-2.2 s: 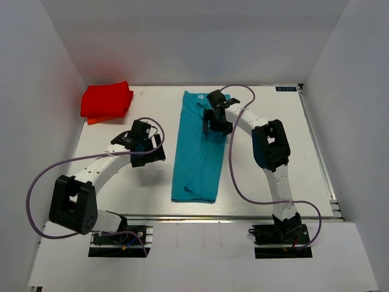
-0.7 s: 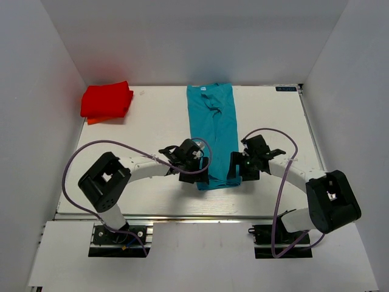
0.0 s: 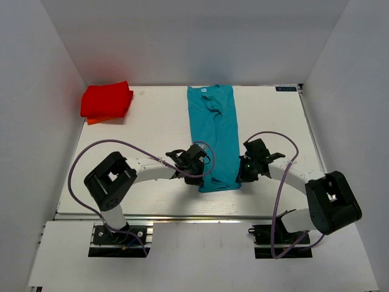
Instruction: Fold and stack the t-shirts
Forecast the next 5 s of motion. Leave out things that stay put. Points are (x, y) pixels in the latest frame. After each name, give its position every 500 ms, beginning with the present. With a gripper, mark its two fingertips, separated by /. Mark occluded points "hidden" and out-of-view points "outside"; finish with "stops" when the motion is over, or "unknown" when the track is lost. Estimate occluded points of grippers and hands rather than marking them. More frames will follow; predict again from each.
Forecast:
teal t-shirt: (215, 138) (216, 143) (217, 144) (216, 138) (216, 130) (215, 126) (216, 123) (216, 119) (216, 117) (215, 116) (213, 134)
robot's left gripper: (202, 185)/(202, 185) (199, 189)/(199, 189) (197, 195)/(197, 195) (201, 169)/(201, 169) (202, 143)/(202, 143) (197, 129)/(197, 129) (197, 126)/(197, 126) (177, 105)/(191, 97) (186, 121)/(202, 116) (210, 133)/(225, 132) (204, 154)/(218, 155)
robot's right gripper: (237, 180)/(237, 180) (240, 188)/(240, 188) (240, 186)/(240, 186) (237, 165)/(237, 165) (234, 144)/(234, 144) (235, 131)/(235, 131) (233, 124)/(233, 124) (228, 92)/(237, 103) (229, 116)/(241, 123) (227, 128)/(239, 135) (225, 148)/(235, 155)

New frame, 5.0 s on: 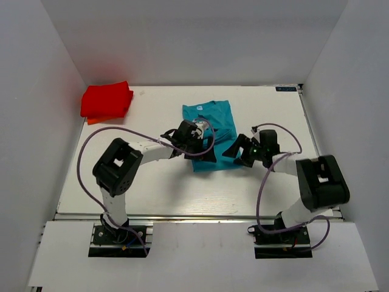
teal t-shirt: (213, 136) (214, 145) (214, 150) (214, 150) (214, 150) (214, 150) (214, 150) (216, 152) (220, 157) (222, 162) (222, 163)
robot's left gripper: (201, 159)/(216, 161) (191, 157)/(206, 162) (175, 165)/(192, 169) (171, 168)/(189, 172) (171, 173)/(189, 177) (176, 183)/(193, 186) (189, 186)/(194, 187) (196, 190)/(196, 190) (201, 180)/(201, 180) (191, 195)/(202, 198) (197, 203)/(205, 206)
robot's right gripper: (223, 154)/(234, 161) (218, 164)/(231, 166) (203, 164)/(216, 164) (195, 145)/(208, 145) (198, 129)/(213, 129) (238, 179)/(255, 182) (238, 181)/(246, 182) (241, 184)/(241, 184) (243, 171)/(243, 171) (248, 190)/(248, 190) (245, 192)/(245, 192)

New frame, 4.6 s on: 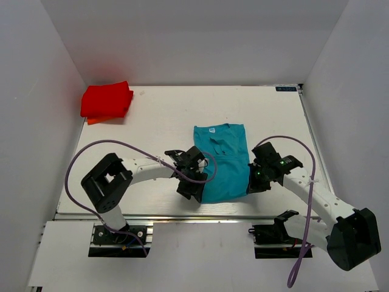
teal t-shirt: (222, 163) (222, 163) (222, 163) (223, 161) (224, 161) (222, 160) (222, 152) (220, 141) (220, 127) (219, 119) (218, 122)
robot's left gripper: (191, 199)/(201, 202) (198, 205)/(205, 206) (199, 202)/(205, 204) (188, 195)/(200, 198) (201, 192)/(202, 192) (199, 196)/(200, 196) (206, 165)/(207, 165) (203, 138)/(203, 138) (203, 122)/(203, 122) (205, 106)/(205, 106) (198, 129)/(198, 129)
robot's right gripper: (247, 191)/(247, 191) (245, 192)/(245, 192) (243, 192)/(243, 192) (243, 191)/(243, 191) (242, 193)/(242, 193) (242, 189)/(242, 189) (248, 162)/(248, 162) (249, 141)/(249, 141) (248, 124)/(248, 124) (244, 106)/(244, 106) (243, 133)/(243, 133)

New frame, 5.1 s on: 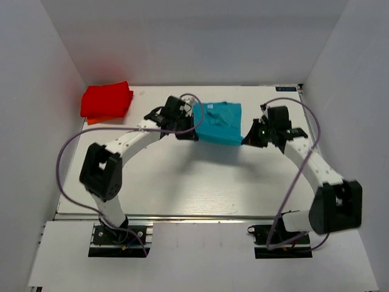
teal t-shirt: (218, 123) (214, 148) (211, 156) (208, 154) (206, 152) (206, 149) (206, 148) stops
robot's left gripper: (197, 139)/(197, 139) (191, 175)/(191, 175) (193, 156)/(193, 156) (188, 147)/(188, 147) (186, 142)/(186, 142) (182, 128)/(189, 126) (174, 123)/(190, 117) (191, 129)/(206, 126) (187, 135)/(201, 131) (180, 122)/(196, 120) (171, 140)/(187, 138)
robot's right gripper: (243, 142)/(243, 142) (244, 173)/(244, 173) (243, 152)/(243, 152) (238, 138)/(238, 138) (232, 135)/(232, 135) (223, 126)/(229, 129) (225, 109)/(237, 117) (215, 120)/(226, 126) (215, 127)/(225, 134) (218, 121)/(230, 125) (235, 136)/(250, 139)

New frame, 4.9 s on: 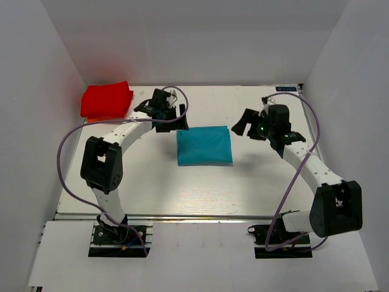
teal t-shirt: (204, 146) (204, 146) (209, 147) (188, 137) (159, 118) (141, 92) (120, 90) (110, 88) (108, 97) stops
robot's left gripper: (171, 131)/(188, 129) (177, 146)/(192, 144) (190, 147)/(190, 147) (172, 126)/(172, 126) (146, 104)/(146, 104) (126, 71)/(126, 71) (109, 74)/(109, 74) (94, 73)/(94, 73) (80, 86)/(95, 84) (84, 89)/(102, 86) (150, 129)/(170, 128)
robot's right gripper: (232, 128)/(248, 131) (240, 146)/(256, 150) (243, 150)/(260, 154) (246, 149)/(263, 154) (247, 150)/(264, 155) (245, 153)/(263, 158) (244, 147)/(261, 152) (241, 148)/(257, 153) (240, 149)/(256, 154) (240, 146)/(256, 151) (244, 153)/(261, 157)

